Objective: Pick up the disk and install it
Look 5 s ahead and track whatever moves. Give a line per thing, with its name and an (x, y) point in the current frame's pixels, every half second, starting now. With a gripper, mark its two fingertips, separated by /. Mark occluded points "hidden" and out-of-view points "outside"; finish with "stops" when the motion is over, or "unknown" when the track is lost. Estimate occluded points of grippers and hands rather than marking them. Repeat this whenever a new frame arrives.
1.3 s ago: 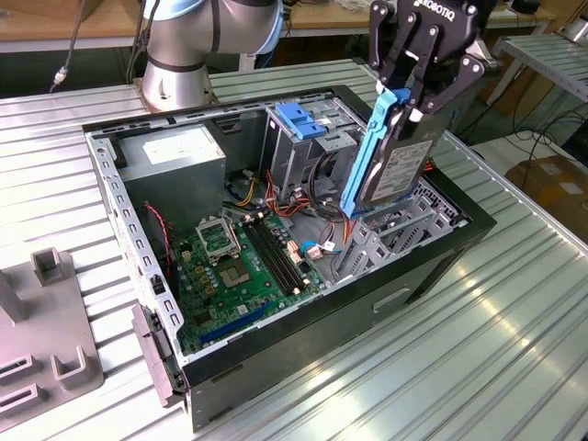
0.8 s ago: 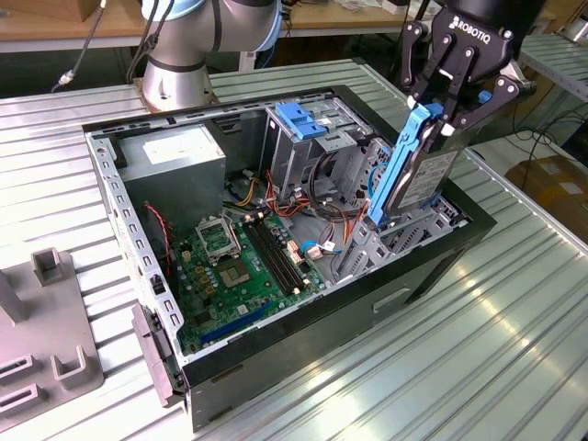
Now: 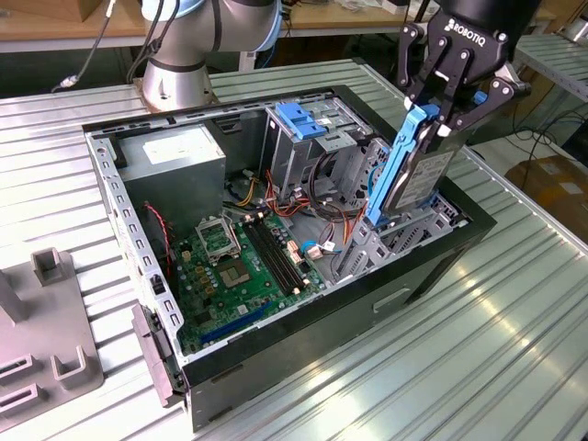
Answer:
hard disk in blue caddy: (423, 162) (421, 164) (420, 166) (418, 169) (417, 172) (416, 177) (414, 181) (413, 185) (412, 188) (410, 192) (409, 194)
gripper: (412, 133)/(429, 147) (411, 135)/(428, 149) (410, 139)/(427, 153) (408, 142)/(425, 156) (408, 144)/(424, 158) (408, 147)/(425, 161) (408, 151)/(424, 165) (407, 156)/(423, 170) (405, 159)/(421, 173) (404, 164)/(420, 178) (404, 165)/(419, 179)

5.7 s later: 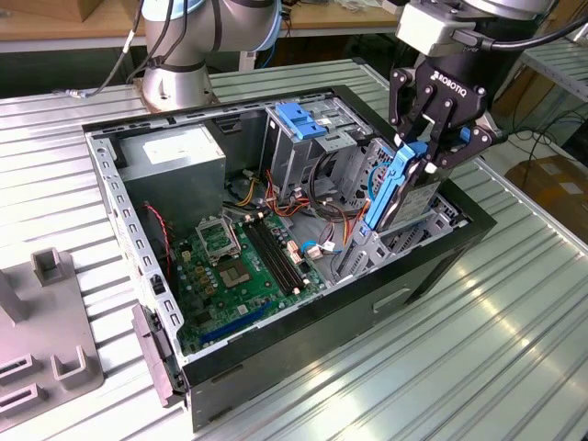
hard disk in blue caddy: (409, 194) (409, 194) (408, 195) (407, 197) (405, 201) (403, 204) (401, 208) (399, 212) (394, 220) (383, 240) (381, 244)
gripper: (404, 165)/(419, 179) (403, 165)/(419, 179) (403, 166)/(419, 180) (401, 169)/(417, 183) (400, 172)/(415, 186) (398, 175)/(413, 189) (396, 180)/(410, 194) (393, 185)/(408, 199) stops

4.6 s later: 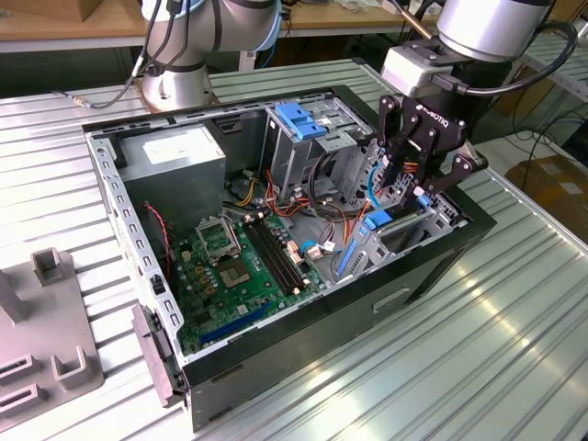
gripper: (391, 183)/(410, 201) (391, 183)/(410, 200) (398, 190)/(402, 194) (400, 192)/(400, 192) (400, 192)/(400, 192) (400, 192)/(400, 192) (400, 192)/(401, 192) (404, 191)/(404, 191) (408, 189)/(408, 189) (417, 185)/(417, 186) (427, 182)/(427, 182)

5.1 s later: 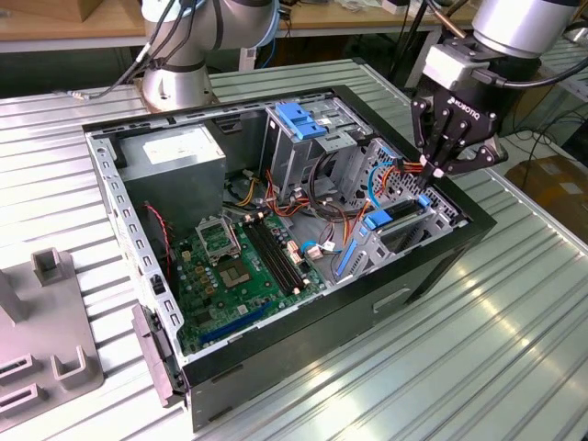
gripper: (428, 181)/(429, 181) (432, 180)/(432, 180) (433, 179)/(433, 179) (435, 177)/(435, 177) (437, 176)/(438, 176) (440, 175)/(441, 175) (442, 174)/(443, 174) (444, 173)/(445, 173) (443, 171)/(448, 174) stops

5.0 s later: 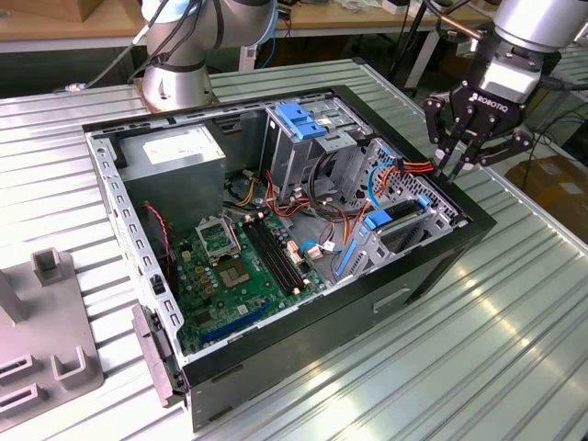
gripper: (441, 170)/(452, 174) (441, 170)/(452, 174) (444, 169)/(455, 172) (445, 168)/(456, 172) (445, 167)/(457, 171) (441, 165)/(457, 169) (437, 162)/(453, 167) (432, 159)/(448, 163) stops

